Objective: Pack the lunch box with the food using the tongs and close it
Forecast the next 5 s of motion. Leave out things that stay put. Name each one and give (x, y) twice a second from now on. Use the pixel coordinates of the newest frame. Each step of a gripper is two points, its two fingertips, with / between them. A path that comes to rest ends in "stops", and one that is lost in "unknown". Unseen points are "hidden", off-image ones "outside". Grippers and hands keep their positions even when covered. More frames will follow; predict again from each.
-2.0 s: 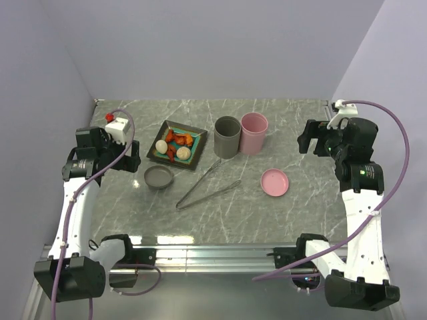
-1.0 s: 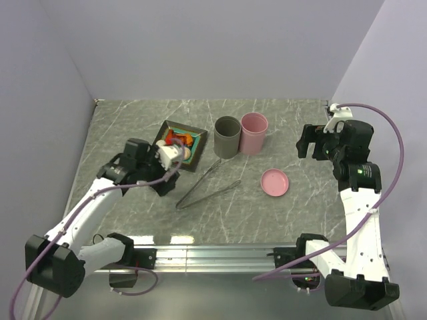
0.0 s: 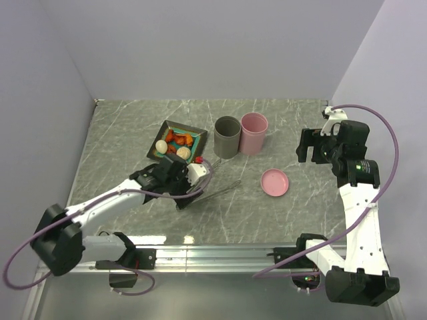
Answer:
robot's left gripper: (181, 181)/(192, 200) (182, 191)/(194, 208) (189, 187)/(201, 204) (196, 184)/(208, 200) (196, 185)/(207, 201) (197, 189)/(204, 201) (198, 191)/(203, 201) (201, 185)/(205, 194) (204, 180)/(207, 186) (206, 181)/(209, 187) (209, 180)/(211, 186)
robot's right gripper: (298, 150)/(322, 149) (298, 152)/(322, 150) (298, 152)/(322, 150) (298, 152)/(322, 151) (297, 153)/(322, 152) (297, 153)/(321, 152) (290, 155)/(313, 150) (279, 156)/(299, 139) (238, 180)/(246, 152) (224, 191)/(225, 166) (222, 191)/(222, 172)

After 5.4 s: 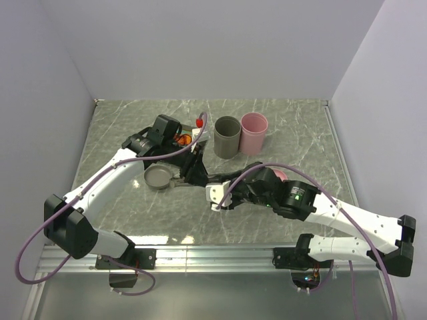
metal tongs: (208, 179) (207, 182) (207, 185) (207, 186) (207, 187) (207, 183) (195, 170) (174, 160) (153, 153) (145, 154) (147, 155)
robot's left gripper: (210, 181)/(211, 186) (210, 184)/(211, 189) (210, 186)/(211, 193) (210, 186)/(212, 194) (211, 188)/(212, 195) (210, 186)/(211, 191) (193, 172)/(196, 176) (168, 160)/(173, 166) (146, 156)/(155, 161) (132, 157)/(144, 161) (136, 159)/(147, 162)
robot's right gripper: (222, 189)/(222, 176) (222, 184)/(222, 178) (222, 186)/(222, 180) (222, 186)/(222, 180) (223, 187)/(222, 181) (224, 189)/(223, 177) (227, 179)/(231, 155) (250, 160)/(265, 139) (263, 160)/(284, 146) stops

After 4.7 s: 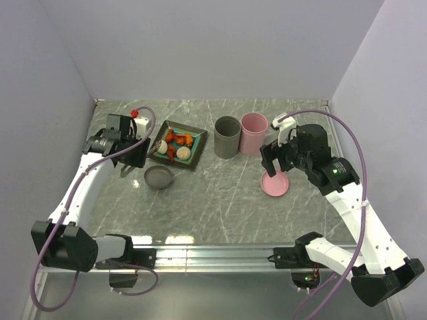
metal tongs: (145, 156) (148, 155) (150, 154) (153, 154) (153, 154) (157, 147) (173, 126) (221, 132) (233, 130) (234, 127) (213, 121)
smooth white bun: (161, 146) (161, 146) (161, 145) (161, 144) (161, 144) (168, 135) (194, 109) (247, 119) (255, 118) (254, 126) hidden
robot's left gripper: (133, 159)/(144, 163) (138, 159)/(149, 161) (142, 158)/(152, 161) (144, 157)/(154, 160) (145, 158)/(155, 160) (144, 152)/(152, 155) (166, 129)/(174, 134) (220, 132)/(226, 138) (227, 129)/(233, 135) (225, 127)/(235, 136) (200, 118)/(211, 126)
robot's right gripper: (262, 162)/(283, 149) (263, 162)/(284, 149) (262, 163)/(283, 150) (262, 163)/(283, 150) (262, 163)/(283, 150) (263, 163)/(283, 150) (277, 153)/(300, 145) (294, 150)/(319, 149) (296, 154)/(321, 153) (295, 155)/(319, 154) (293, 156)/(317, 154)

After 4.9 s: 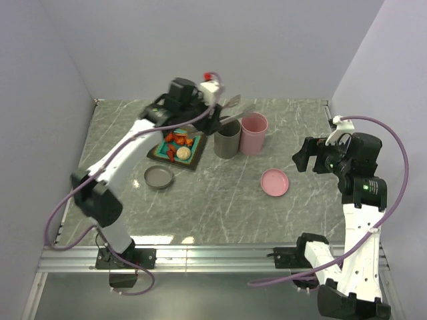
metal tongs: (220, 119) (165, 140) (162, 153) (161, 158) (163, 158) (164, 157) (169, 134) (201, 126) (229, 124) (234, 120) (208, 111)
pleated cream bun: (183, 153) (183, 153) (183, 153) (183, 153) (183, 152) (183, 152) (193, 124) (227, 116) (255, 122) (255, 130) hidden
robot's left gripper: (211, 119)/(221, 127) (154, 141)/(165, 150) (152, 161)/(163, 170) (152, 159)/(162, 167) (155, 157)/(163, 164) (156, 158)/(162, 164) (157, 141)/(163, 146) (200, 120)/(204, 126) (223, 125)/(228, 130) (224, 122)/(232, 130) (209, 113)/(218, 121)
robot's right gripper: (294, 156)/(318, 154) (286, 159)/(307, 157) (284, 155)/(304, 154) (283, 155)/(303, 154) (283, 156)/(302, 154) (283, 156)/(302, 154) (283, 156)/(302, 154) (284, 153)/(303, 152) (291, 148)/(312, 148) stops

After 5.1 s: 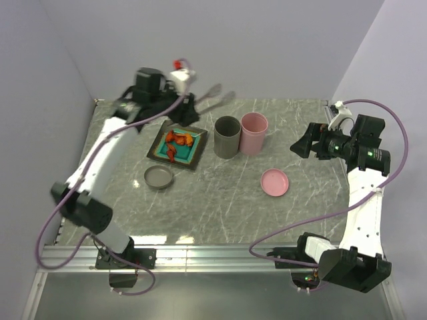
metal tongs: (200, 109) (154, 126) (152, 143) (153, 144) (157, 145) (157, 146) (158, 146) (158, 146) (156, 145) (160, 140) (173, 131)
orange-red chicken wing: (169, 136) (169, 136) (169, 136) (169, 136) (169, 136) (169, 134) (169, 133) (168, 133) (167, 132) (171, 129) (189, 119)
robot's left gripper: (190, 111)/(200, 118) (145, 135)/(155, 138) (144, 150)/(154, 151) (147, 149)/(156, 151) (151, 151)/(159, 153) (149, 152)/(158, 154) (151, 152)/(161, 154) (151, 153)/(160, 156) (150, 152)/(158, 154) (149, 147)/(157, 148) (166, 136)/(173, 139)

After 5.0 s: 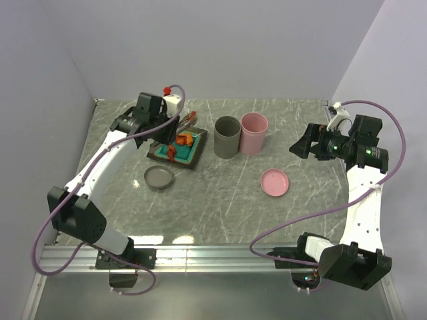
metal tongs: (174, 130) (197, 133) (204, 133) (194, 134) (159, 142) (151, 160) (151, 159) (154, 154) (157, 151) (159, 149) (159, 147)
orange-red chicken wing: (190, 118) (221, 118) (227, 120) hidden hidden hidden hidden hidden hidden hidden hidden
robot's left gripper: (168, 136)/(175, 139) (191, 136)/(197, 140) (196, 136)/(203, 142) (191, 131)/(202, 139) (147, 148)/(159, 153) (142, 163)/(153, 167) (143, 161)/(155, 165) (148, 157)/(158, 160) (152, 156)/(161, 158) (155, 156)/(161, 158) (155, 147)/(161, 149)

